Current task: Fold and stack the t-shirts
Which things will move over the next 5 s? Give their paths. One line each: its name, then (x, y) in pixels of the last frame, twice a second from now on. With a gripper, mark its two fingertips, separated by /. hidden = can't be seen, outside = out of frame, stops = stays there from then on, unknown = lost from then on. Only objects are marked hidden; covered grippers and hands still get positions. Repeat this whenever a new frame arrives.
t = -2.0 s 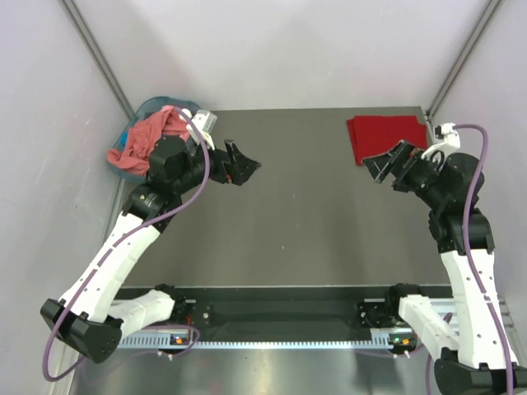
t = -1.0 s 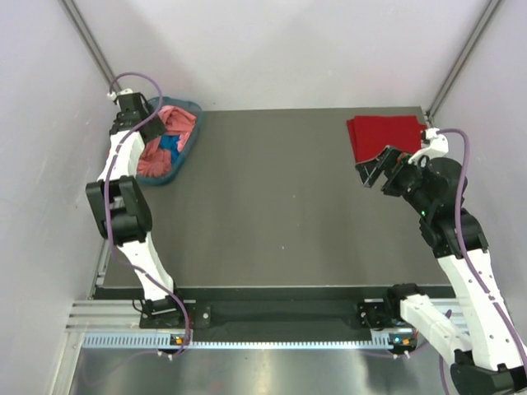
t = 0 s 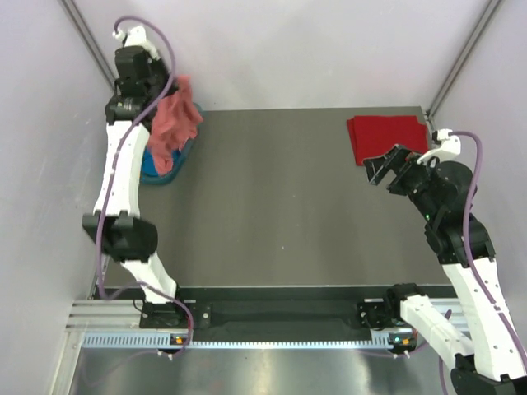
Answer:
salmon t-shirt: (171, 122) (312, 168) (315, 249) (315, 262) (315, 262) (314, 253) (310, 238) (302, 225) (307, 206) (319, 134) (318, 189)
robot's left gripper: (174, 78)/(174, 78) (233, 137)/(235, 136) (229, 211)/(240, 208) (245, 250)/(256, 247) (259, 257)/(270, 254) (269, 253)/(269, 253) (260, 190)/(260, 190) (245, 182)/(245, 182) (227, 187)/(227, 187) (208, 93)/(208, 93) (226, 190)/(226, 190)
robot's right gripper: (366, 159)/(394, 166) (365, 172)/(392, 178) (354, 217)/(375, 223) (321, 246)/(341, 247) (293, 252)/(308, 249) (290, 254)/(302, 253) (348, 203)/(348, 203) (396, 196)/(396, 196) (396, 186)/(396, 186) (443, 81)/(443, 81) (416, 179)/(416, 179)

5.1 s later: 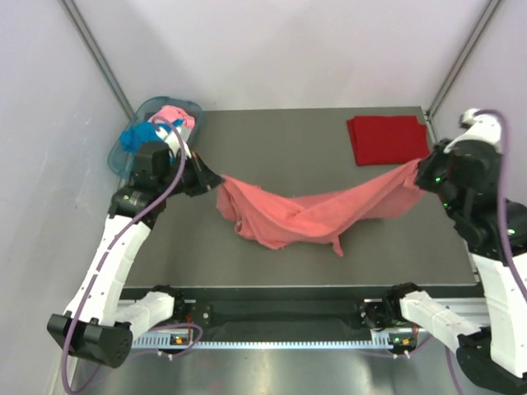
salmon t-shirt: (317, 211) (311, 219) (302, 234) (295, 245) stops
robot's left gripper: (224, 179)/(224, 179) (207, 166)/(207, 166) (238, 169)/(238, 169) (239, 177)/(247, 177) (280, 269)/(285, 275) (292, 314)/(295, 322) (287, 313)/(291, 320) (289, 309)/(289, 309) (279, 281)/(283, 287) (281, 302)/(285, 312) (286, 312)/(289, 321)
robot's right gripper: (424, 162)/(424, 162) (493, 175)/(493, 175) (388, 148)/(388, 148) (351, 180)/(351, 180) (351, 182)/(351, 182) (351, 181)/(351, 181) (354, 182)/(354, 182) stops

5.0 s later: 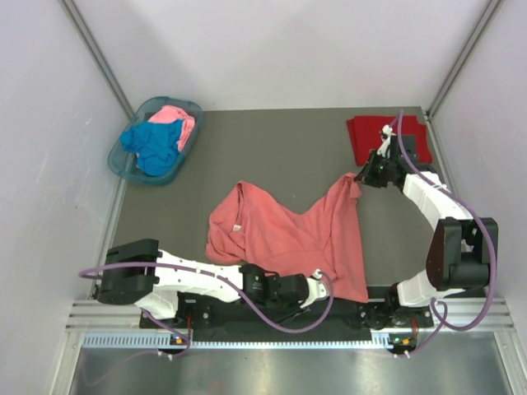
salmon t-shirt: (295, 245) (295, 245) (296, 245) (296, 245) (296, 245) (300, 239) (296, 173) (281, 173) (328, 208) (311, 140) (292, 129)
robot's left gripper: (286, 312)/(289, 321) (290, 315)/(291, 320) (284, 304)/(285, 307) (282, 306)/(285, 313) (285, 310)/(285, 311) (271, 251)/(271, 251) (191, 108)/(191, 108) (97, 99)/(97, 99) (187, 93)/(187, 93) (200, 59)/(200, 59) (101, 67)/(101, 67)
robot's right gripper: (357, 180)/(357, 180) (357, 181)/(357, 181) (361, 180)/(361, 180) (361, 180)/(361, 180) (362, 180)/(362, 180) (368, 182)/(368, 182) (412, 114)/(412, 114) (492, 129)/(492, 129) (457, 113)/(457, 113) (415, 60)/(415, 60) (463, 86)/(463, 86)

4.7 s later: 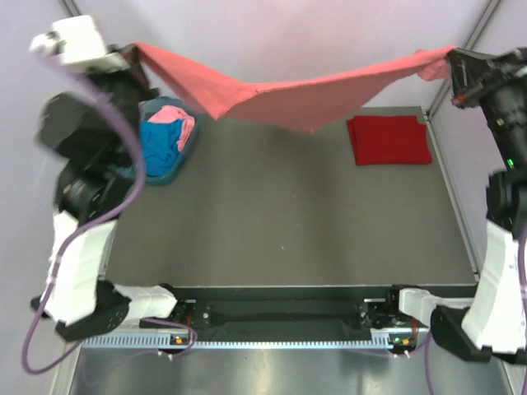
salmon t-shirt: (288, 91) (295, 164) (302, 195) (297, 145) (263, 92) (270, 165) (307, 208) (304, 193) (304, 193) (305, 196) (306, 203)
robot's left gripper: (136, 44)/(136, 44) (129, 84)/(129, 84) (177, 83)/(177, 83) (184, 60)/(184, 60) (122, 46)/(122, 46) (37, 56)/(37, 56) (221, 58)/(221, 58) (227, 103)/(227, 103) (229, 110)/(229, 110) (224, 129)/(224, 129) (227, 182)/(227, 182)
robot's right gripper: (452, 47)/(452, 47) (443, 117)/(443, 117) (420, 104)/(420, 104) (386, 50)/(386, 50) (412, 62)/(412, 62) (465, 107)/(465, 107) (391, 89)/(391, 89) (361, 111)/(361, 111) (365, 110)/(365, 110) (372, 120)/(372, 120) (374, 140)/(374, 140)

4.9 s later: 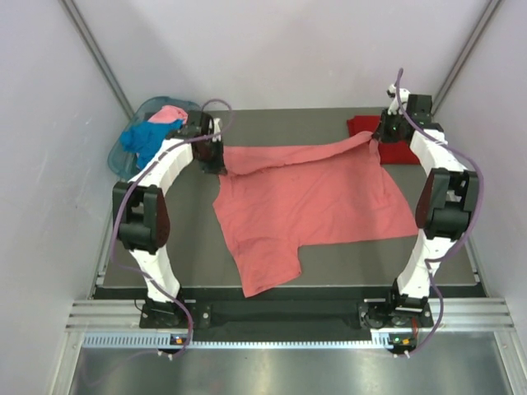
salmon t-shirt: (306, 202) (306, 205) (306, 206) (306, 206) (305, 207) (305, 207) (305, 207) (301, 207) (295, 209) (289, 212) (289, 212)
robot's left gripper: (226, 173)/(226, 173) (224, 200)/(229, 199) (211, 207)/(219, 206) (214, 213)/(214, 213) (200, 208)/(203, 207) (209, 219)/(218, 216) (212, 218)/(220, 214) (213, 212)/(213, 212) (197, 215)/(197, 215) (183, 197)/(191, 195) (212, 168)/(220, 165)
robot's right gripper: (374, 137)/(374, 137) (372, 155)/(380, 156) (387, 190)/(399, 196) (401, 219)/(409, 225) (406, 232)/(406, 232) (409, 229)/(409, 229) (409, 228)/(409, 228) (410, 228)/(410, 228) (403, 236)/(403, 236) (396, 223)/(402, 230) (376, 183)/(384, 188)

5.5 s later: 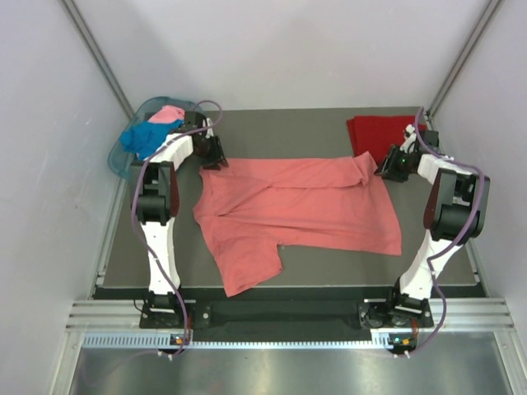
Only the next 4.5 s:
salmon t-shirt: (289, 212) (290, 213) (291, 214) (291, 214) (291, 214) (291, 214) (289, 215) (278, 217) (272, 218) (272, 218)
robot's left gripper: (220, 168)/(227, 165) (217, 163)/(224, 161) (216, 164)/(223, 161) (210, 161)/(219, 159) (206, 205)/(215, 204) (199, 224)/(209, 221) (195, 228)/(195, 228) (172, 230)/(180, 228) (200, 166)/(208, 163) (214, 167)/(221, 165)
robot's right gripper: (375, 174)/(381, 177) (383, 183)/(383, 183) (390, 192)/(390, 192) (394, 180)/(398, 183) (352, 201)/(358, 202) (313, 226)/(320, 224) (320, 226)/(328, 225) (357, 197)/(365, 200) (354, 173)/(363, 176) (350, 169)/(358, 171)

